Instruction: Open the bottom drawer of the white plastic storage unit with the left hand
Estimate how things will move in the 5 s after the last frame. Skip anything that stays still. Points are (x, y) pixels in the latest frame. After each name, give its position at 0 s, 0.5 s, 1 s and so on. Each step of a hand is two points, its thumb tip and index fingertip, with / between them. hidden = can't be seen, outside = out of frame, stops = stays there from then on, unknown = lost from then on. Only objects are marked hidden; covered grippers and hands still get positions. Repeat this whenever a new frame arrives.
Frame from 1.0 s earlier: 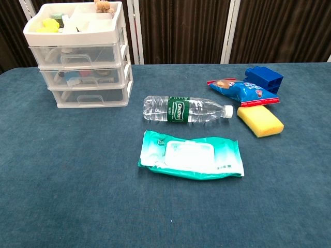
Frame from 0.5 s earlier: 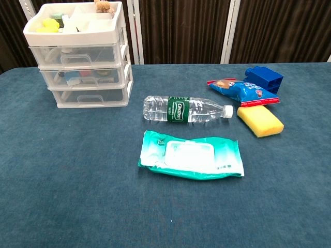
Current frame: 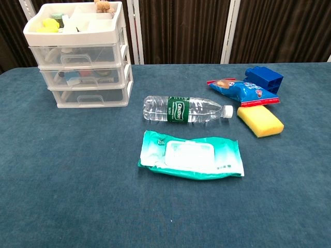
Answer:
clear plastic drawer: (86, 75) (86, 75) (86, 75) (86, 75) (86, 75) (87, 75) (87, 77) (84, 83) stops
left robot hand: outside (22, 91)/(37, 79) (84, 98)/(90, 88) (90, 92)/(93, 83) (93, 94)/(95, 84) (97, 93)/(100, 85) (98, 95)/(102, 87) (90, 100)/(100, 94) (76, 102)/(88, 90) (67, 84)/(82, 68) (66, 84)/(79, 79)

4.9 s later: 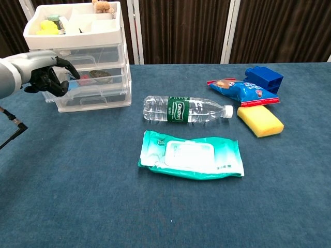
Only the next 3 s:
clear plastic drawer: (84, 84) (84, 85) (86, 90) (87, 97) (88, 100) stops
left robot hand: (66, 83)/(79, 78) (67, 89)/(80, 84) (69, 95)/(83, 92) (71, 101)/(87, 101) (66, 116)/(83, 95) (57, 133)/(73, 81) outside

